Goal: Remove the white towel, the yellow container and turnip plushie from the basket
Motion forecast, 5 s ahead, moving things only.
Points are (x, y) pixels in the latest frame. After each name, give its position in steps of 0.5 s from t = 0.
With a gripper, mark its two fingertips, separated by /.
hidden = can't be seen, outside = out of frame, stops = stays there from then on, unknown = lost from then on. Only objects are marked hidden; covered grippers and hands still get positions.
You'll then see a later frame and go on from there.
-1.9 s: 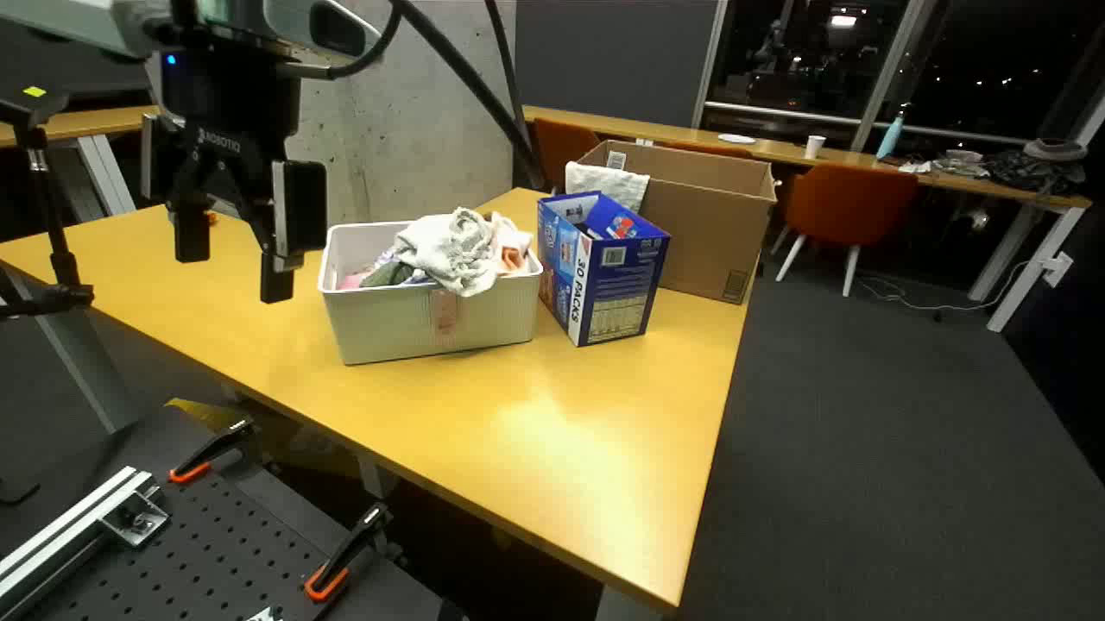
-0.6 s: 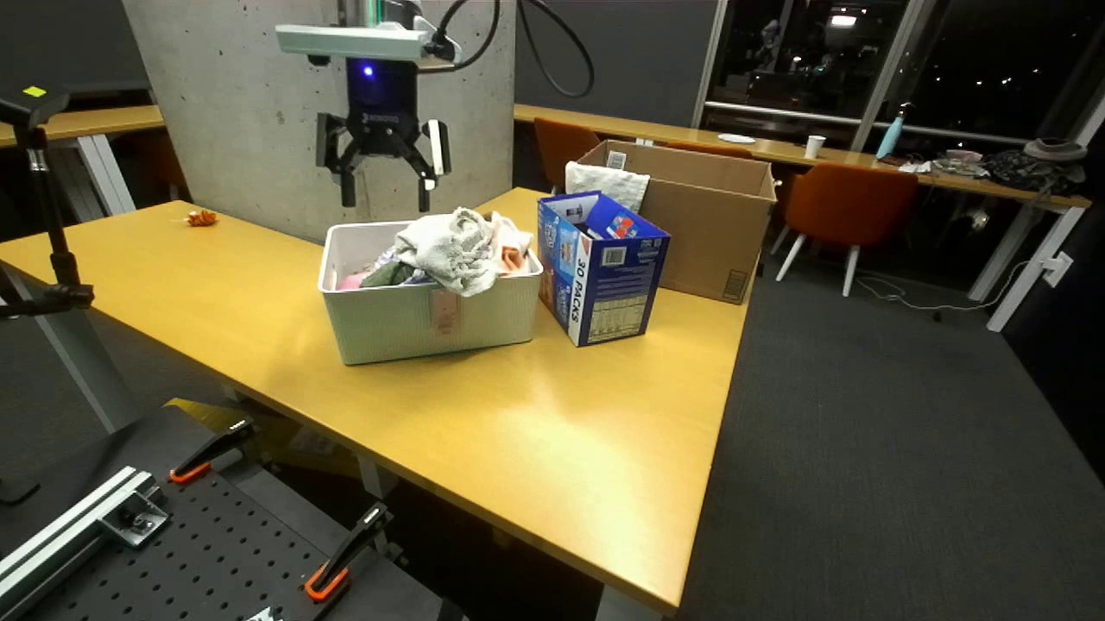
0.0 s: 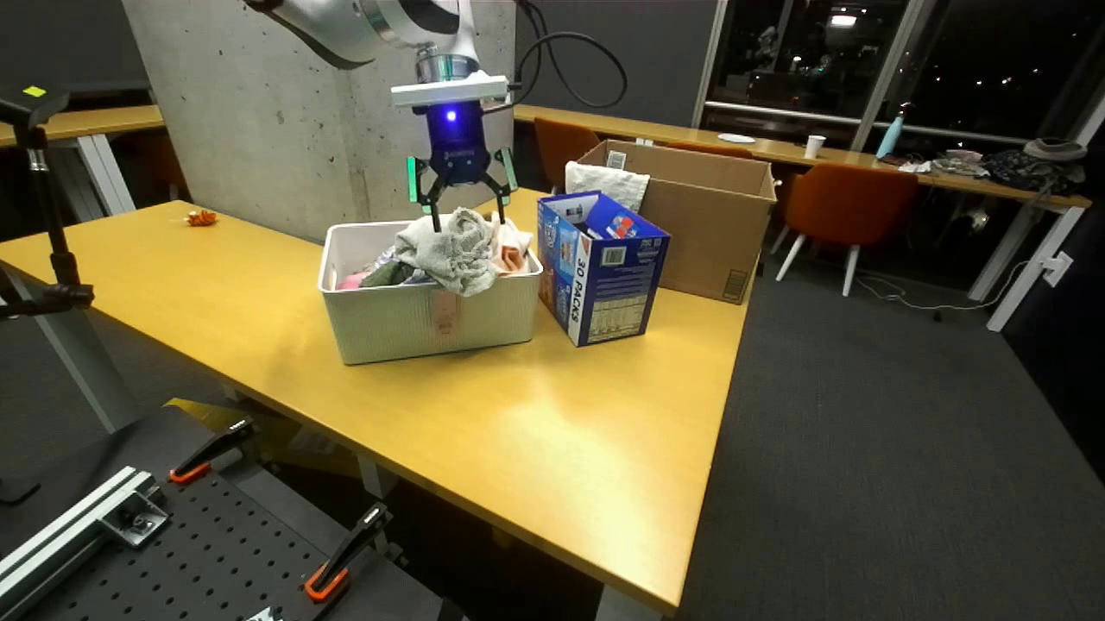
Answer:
white towel: (449, 250) (449, 250) (449, 251) (449, 258) (449, 263) (448, 260) (438, 257) (416, 275) (427, 318) (453, 325) (455, 331)
gripper: (502, 224)/(442, 232) (489, 220)/(438, 230) (488, 219)/(438, 230) (478, 250)/(432, 260) (449, 268)/(429, 273) (444, 272)/(438, 274) (431, 261)/(425, 263) (409, 259)/(401, 261) (426, 284)/(418, 287) (465, 286)/(458, 287) (463, 299)/(455, 300)

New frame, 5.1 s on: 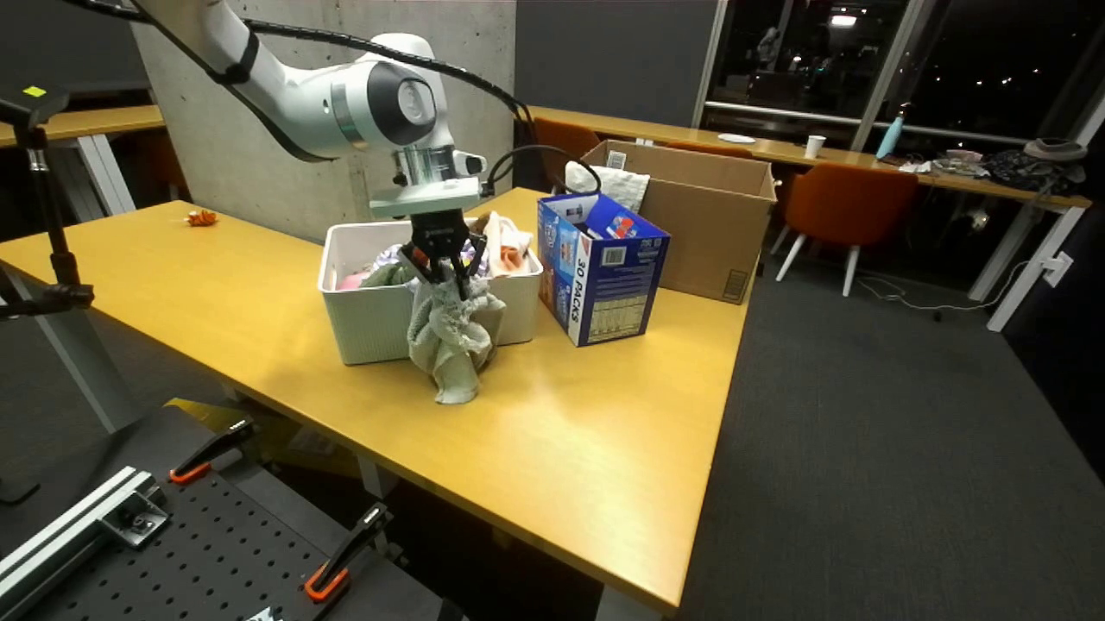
white towel: (452, 335) (451, 374) stops
gripper: (464, 300)/(450, 302) (465, 276)/(421, 284) (480, 223)/(426, 231) (461, 236)/(411, 233) (443, 241)/(401, 227) (448, 245)/(411, 227) (462, 254)/(428, 233) (478, 263)/(446, 241) (479, 272)/(448, 249) (465, 281)/(448, 268) (463, 276)/(449, 266)

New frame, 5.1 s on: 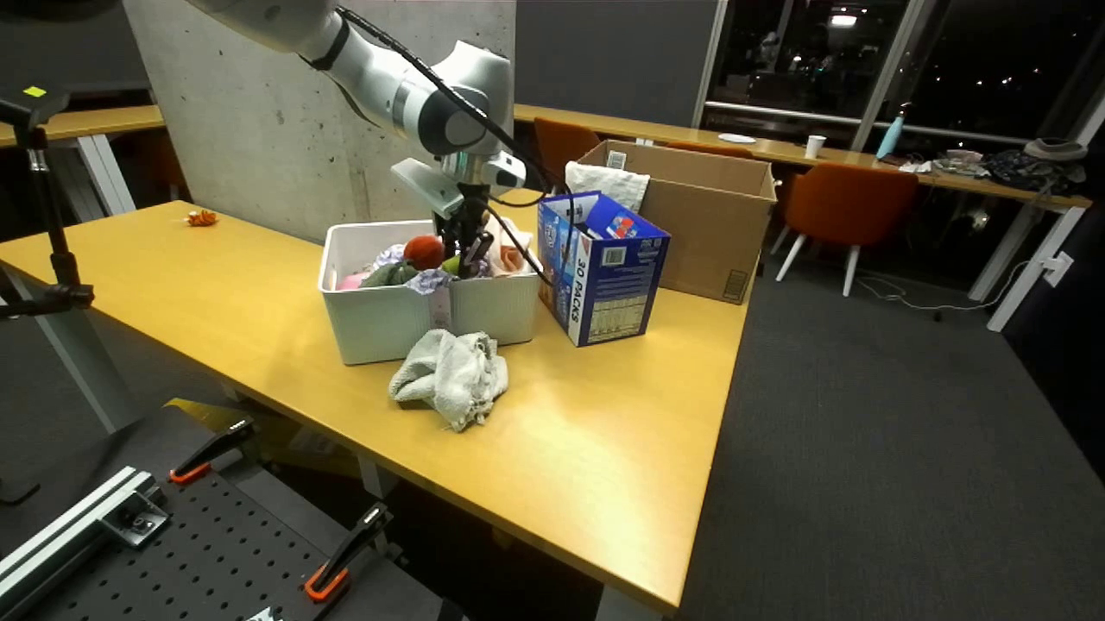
small yellow container: (456, 266) (483, 277) (511, 288) (542, 325) (550, 345) (556, 362) stops
gripper: (463, 274)/(450, 263) (474, 264)/(460, 253) (517, 298)/(503, 283) (548, 337)/(534, 322) (554, 355)/(541, 341) (564, 352)/(541, 328) (559, 331)/(529, 303) (488, 280)/(460, 258) (441, 243)/(412, 227) (454, 215)/(420, 206) (459, 233)/(423, 225)

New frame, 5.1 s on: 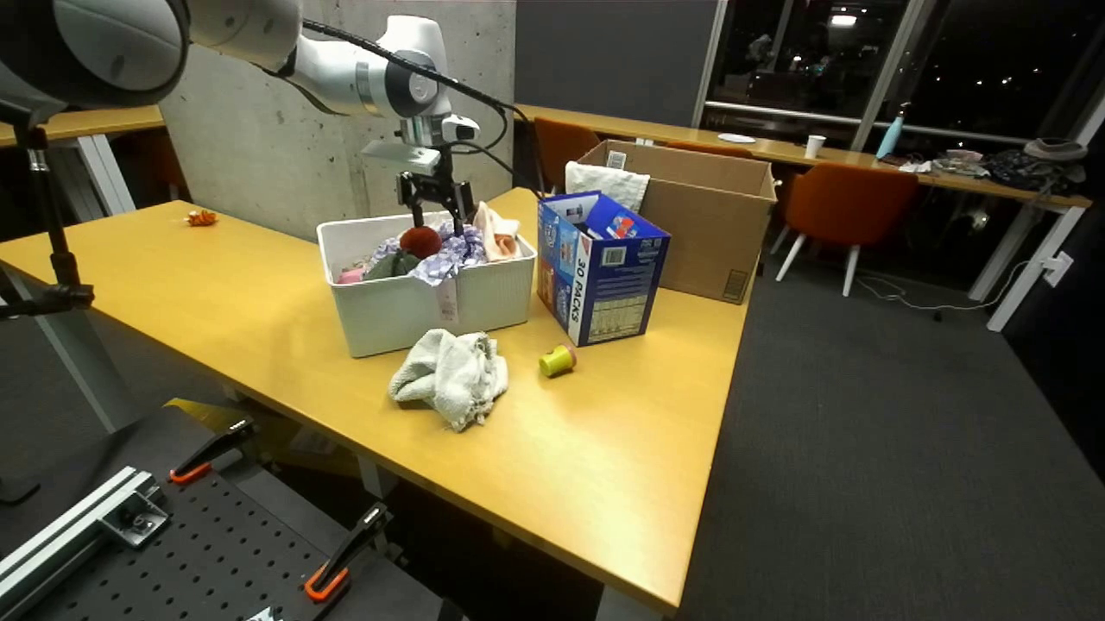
red turnip plushie with green leaves: (404, 255) (404, 255) (404, 255) (405, 248) (426, 226) (454, 222) (484, 242) (511, 248) (542, 236) (551, 250) (535, 295)
gripper: (459, 235)/(422, 227) (439, 242)/(405, 235) (428, 243)/(414, 241) (425, 231)/(421, 230) (441, 192)/(436, 191) (478, 179)/(473, 177) (515, 214)/(510, 212) (541, 218)/(536, 216) (569, 204)/(563, 202) (583, 196)/(578, 195) (566, 250)/(561, 249)

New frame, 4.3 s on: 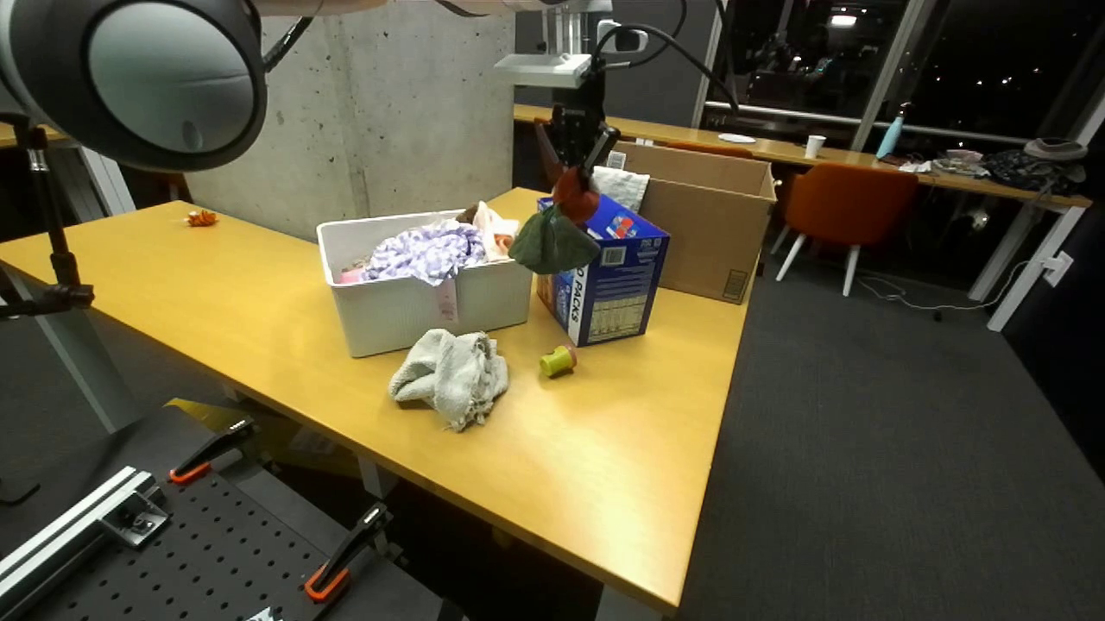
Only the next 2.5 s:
red turnip plushie with green leaves: (558, 229) (542, 274) (527, 318) (515, 344) (522, 357) (526, 360)
gripper: (582, 193)/(577, 192) (576, 218)/(570, 217) (553, 284)/(548, 283) (533, 320)/(527, 318) (538, 316)/(511, 309) (539, 303)/(504, 293)

